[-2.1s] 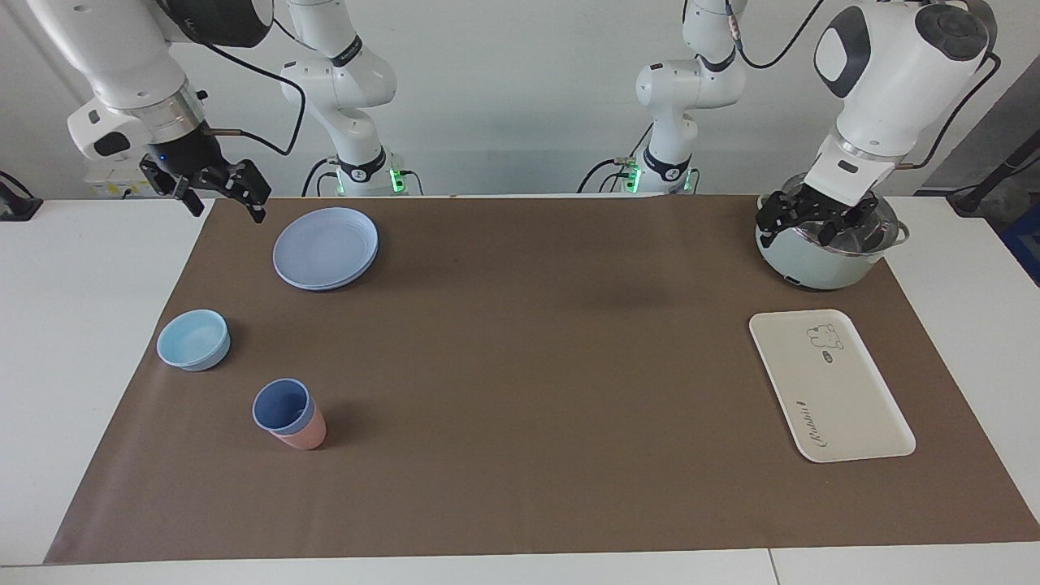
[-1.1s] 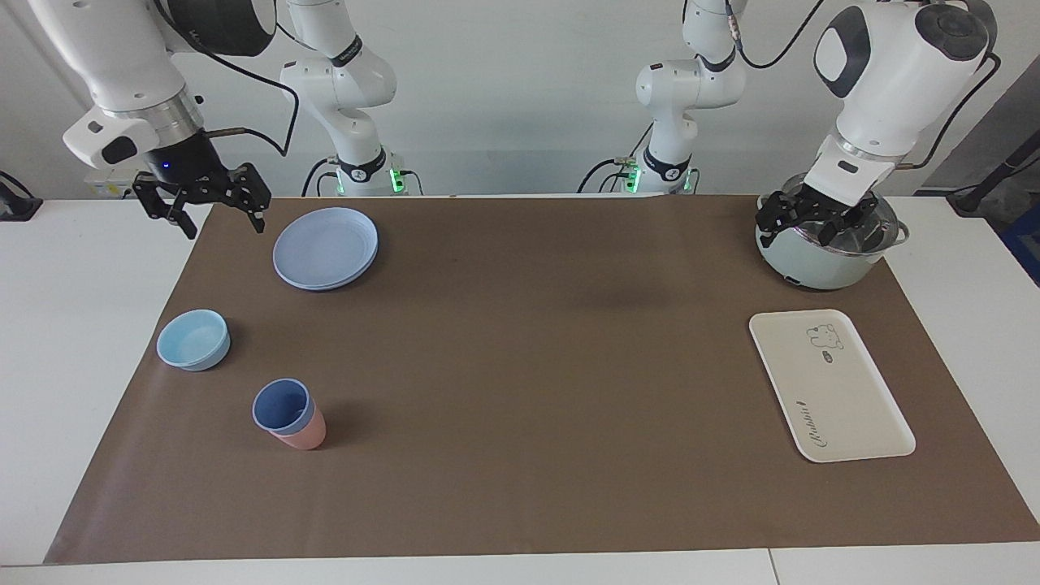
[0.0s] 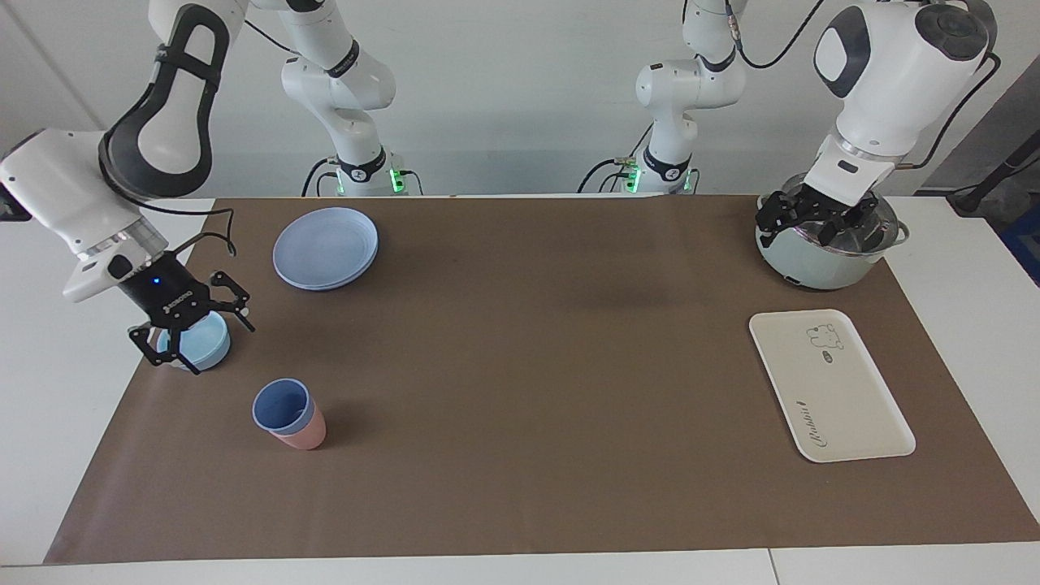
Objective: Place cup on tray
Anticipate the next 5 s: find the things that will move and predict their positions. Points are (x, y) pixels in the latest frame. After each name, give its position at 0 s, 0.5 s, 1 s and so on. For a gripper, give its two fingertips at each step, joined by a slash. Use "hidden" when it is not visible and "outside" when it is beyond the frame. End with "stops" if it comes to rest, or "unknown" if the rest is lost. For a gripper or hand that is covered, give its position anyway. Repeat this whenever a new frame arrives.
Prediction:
blue cup: (288, 413) (288, 413) (288, 413) (288, 413) (288, 413) (288, 413) (288, 413) (288, 412) (292, 407) (322, 376) (372, 349)
pink cup: (296, 421) (296, 421) (296, 421) (296, 421) (296, 421) (296, 421) (296, 421) (295, 419) (297, 416) (318, 384) (361, 353)
robot's left gripper: (768, 243)/(822, 240) (768, 243)/(822, 240) (768, 243)/(822, 240) (768, 243)/(822, 240) (768, 243)/(822, 240) (768, 243)/(822, 240) (768, 243)/(822, 240) (760, 242)/(815, 241) (744, 242)/(799, 242) (670, 266)/(710, 266) (536, 309)/(560, 310)
robot's right gripper: (199, 372)/(250, 333) (231, 391)/(274, 352) (250, 412)/(291, 374) (262, 425)/(304, 386) (276, 431)/(318, 393) (271, 435)/(314, 398) (271, 441)/(316, 404) (279, 441)/(317, 409) (279, 437)/(321, 406) (294, 405)/(333, 371) (349, 375)/(383, 342)

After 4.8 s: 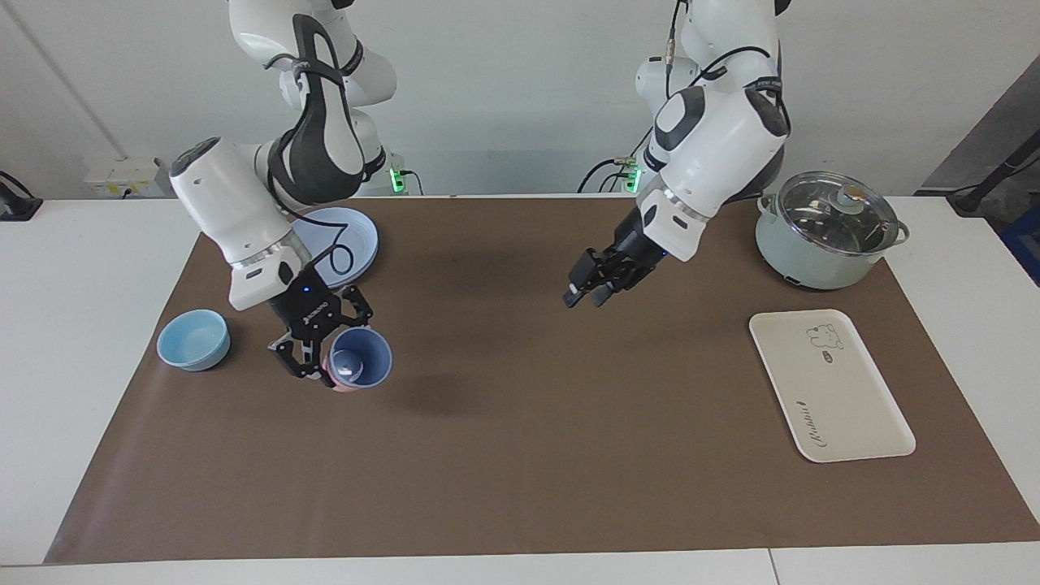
blue cup: (358, 357) (405, 329) (411, 322) (411, 322) (413, 320) (479, 338) (651, 376) (815, 369) (854, 342) (852, 359) (849, 368)
pink cup: (349, 362) (386, 332) (387, 325) (387, 325) (387, 325) (390, 324) (358, 336) (305, 374) (292, 403) stops
robot's left gripper: (568, 303)/(594, 303) (483, 317)/(503, 318) (456, 345)/(475, 344) (423, 324)/(442, 325) (431, 323)/(434, 323) (490, 334)/(493, 334) (674, 374)/(677, 373) (843, 371)/(847, 371) (881, 340)/(884, 340) (874, 360)/(877, 359) (873, 367)/(878, 367)
robot's right gripper: (332, 385)/(368, 352) (377, 353)/(406, 321) (382, 344)/(409, 312) (382, 344)/(409, 312) (382, 343)/(408, 311) (381, 344)/(408, 312) (341, 356)/(376, 324) (283, 392)/(331, 361) (269, 422)/(315, 393) stops

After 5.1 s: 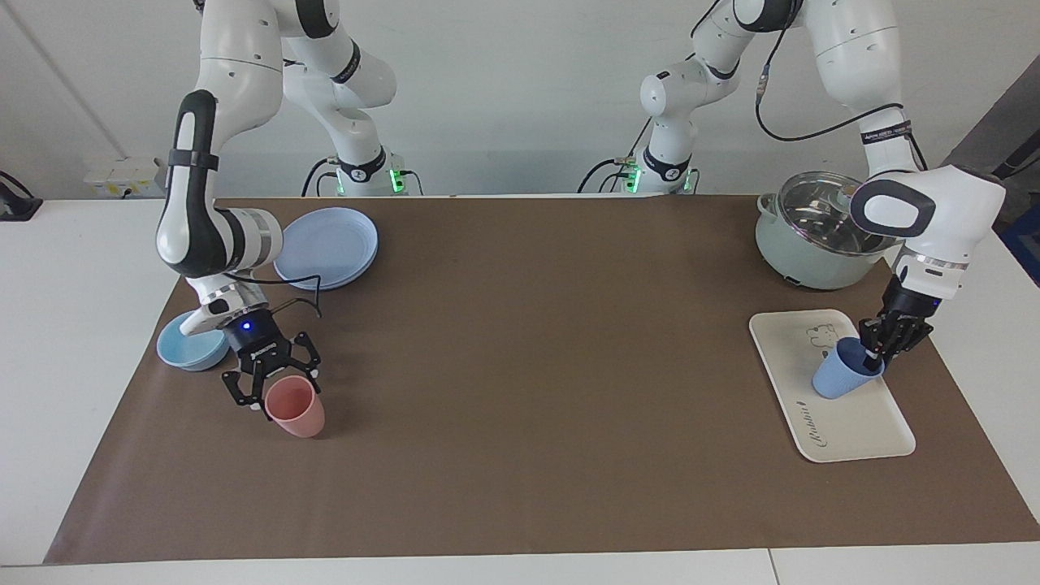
robot's left gripper: (874, 368)/(883, 367) (861, 354)/(904, 361) (833, 282)/(884, 292) (791, 245)/(853, 248) (804, 229)/(861, 232) (782, 249)/(837, 249) (768, 248)/(824, 248) (750, 249)/(806, 250) (767, 250)/(822, 249) (768, 237)/(822, 236) (770, 233)/(824, 231)
robot's right gripper: (276, 420)/(318, 395) (273, 420)/(322, 391) (246, 408)/(302, 382) (232, 394)/(290, 365) (208, 365)/(266, 332) (229, 326)/(288, 299) (232, 270)/(294, 263) (197, 212)/(252, 218) (194, 200)/(254, 206) stops

